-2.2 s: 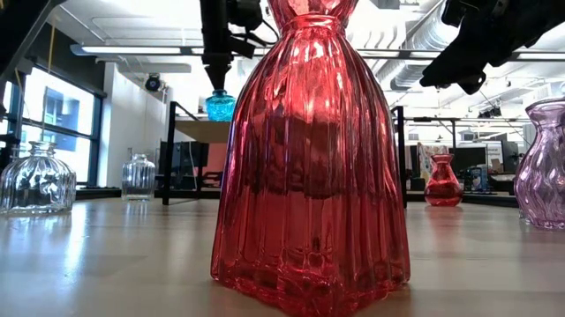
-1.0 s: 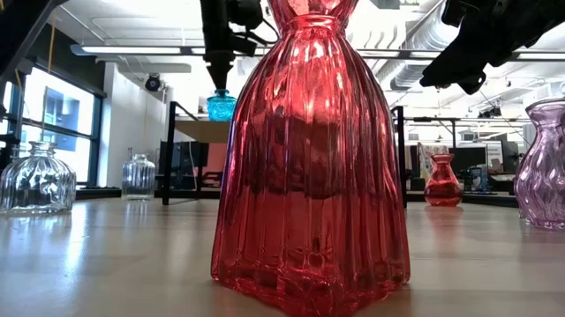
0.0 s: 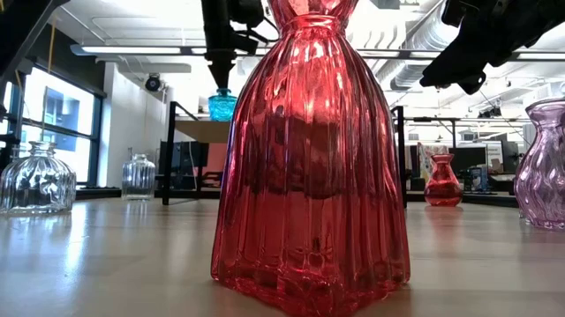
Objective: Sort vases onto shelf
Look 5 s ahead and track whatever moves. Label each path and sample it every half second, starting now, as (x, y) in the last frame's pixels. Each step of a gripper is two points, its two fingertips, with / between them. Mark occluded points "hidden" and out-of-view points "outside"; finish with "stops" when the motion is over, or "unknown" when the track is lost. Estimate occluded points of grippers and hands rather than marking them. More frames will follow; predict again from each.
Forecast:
robot's left gripper: (225, 93)/(225, 95) (225, 90)/(225, 92) (225, 90)/(225, 92) (226, 77)/(226, 78) (223, 60)/(225, 60) (221, 28)/(223, 24) (169, 8)/(171, 2) (138, 62)/(143, 60) (137, 100)/(144, 101) (139, 121)/(148, 122) (135, 123)/(144, 124)

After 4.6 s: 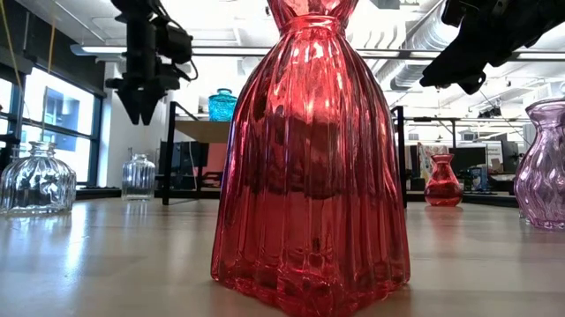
clear cylindrical glass vase: (139, 177) (139, 177) (139, 177) (139, 177) (139, 177) (139, 177) (138, 177) (137, 177) (136, 176) (129, 163) (121, 136)
robot's left gripper: (138, 122)/(147, 123) (135, 123)/(144, 124) (142, 125)/(151, 125) (140, 134)/(149, 135) (137, 142)/(148, 142) (135, 148)/(147, 149) (133, 152)/(145, 152) (135, 155)/(146, 155) (135, 154)/(144, 155) (129, 143)/(138, 143) (118, 114)/(127, 113)

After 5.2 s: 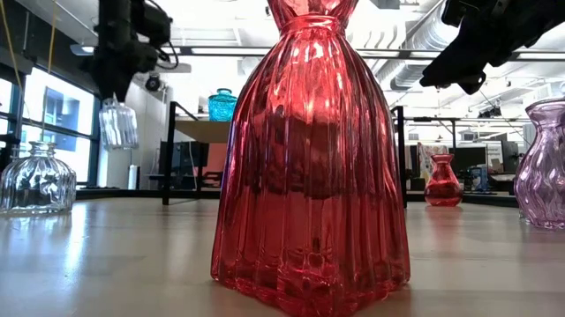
clear cylindrical glass vase: (118, 124) (126, 110) (133, 96) (165, 86) (214, 77) hidden hidden hidden hidden hidden hidden
robot's left gripper: (112, 102)/(120, 101) (105, 84)/(114, 80) (116, 74)/(124, 67) (148, 66)/(155, 56) (200, 58)/(206, 48) (239, 68)/(245, 62) (247, 86)/(251, 83) (249, 87)/(252, 84) (251, 92)/(254, 90) stops

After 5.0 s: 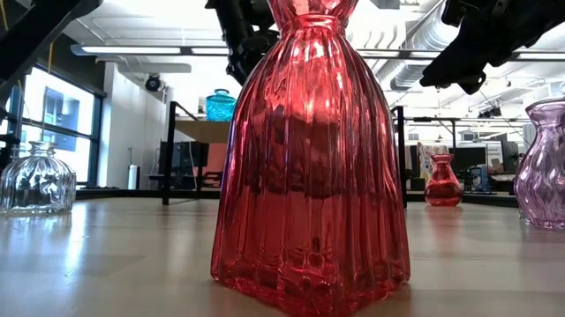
robot's left gripper: (253, 95)/(257, 92) (253, 82)/(258, 79) (250, 58)/(255, 49) (262, 29)/(262, 15) (262, 19)/(261, 2) (262, 11)/outside (262, 11)/outside (239, 11)/outside (191, 41)/(190, 27) (212, 64)/(215, 52) (217, 68)/(220, 56)
robot's right gripper: (424, 76)/(422, 82) (424, 76)/(422, 82) (424, 76)/(422, 81) outside/(552, 27) outside outside (445, 36)/(440, 47) (432, 61)/(429, 69) (423, 48)/(420, 55) (431, 36)/(424, 41) (446, 33)/(438, 39)

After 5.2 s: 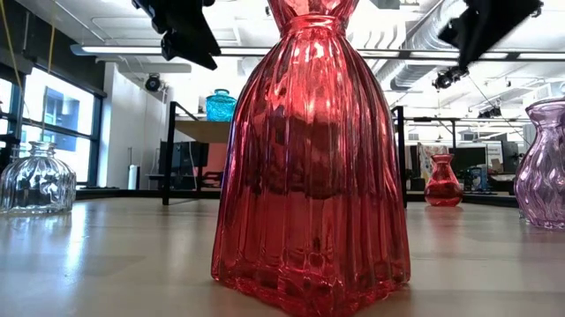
purple glass vase: (549, 166) (549, 166) (551, 166) (553, 167) (555, 167) (471, 107) (387, 47) hidden hidden hidden hidden
robot's right gripper: (474, 64)/(466, 69) (521, 95)/(508, 100) (535, 95)/(520, 100) (552, 114)/(536, 118) (550, 127)/(547, 128) (503, 99)/(503, 99) (406, 19)/(406, 19) outside outside (321, 44)/(321, 44) (317, 71)/(317, 71)

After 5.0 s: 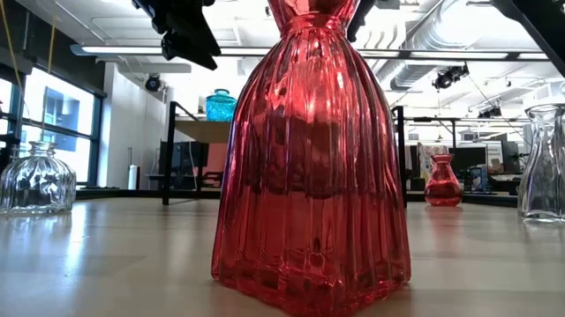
robot's left gripper: (217, 68)/(220, 57) (217, 68)/(220, 57) (217, 68)/(220, 57) (217, 68)/(220, 57) (217, 68)/(220, 57) (217, 68)/(220, 57) (217, 68)/(220, 57) (217, 68)/(220, 57) (217, 68)/(220, 57) (217, 68)/(220, 57) (212, 79)/(214, 69)
robot's right gripper: (317, 70)/(317, 70) (315, 86)/(315, 86) (315, 87)/(315, 87) (317, 90)/(317, 90) (316, 90)/(317, 91) (311, 87)/(313, 89) (312, 89)/(314, 90) (312, 88)/(313, 90) (310, 87)/(312, 89) (308, 73)/(310, 75) (344, 64)/(345, 66)

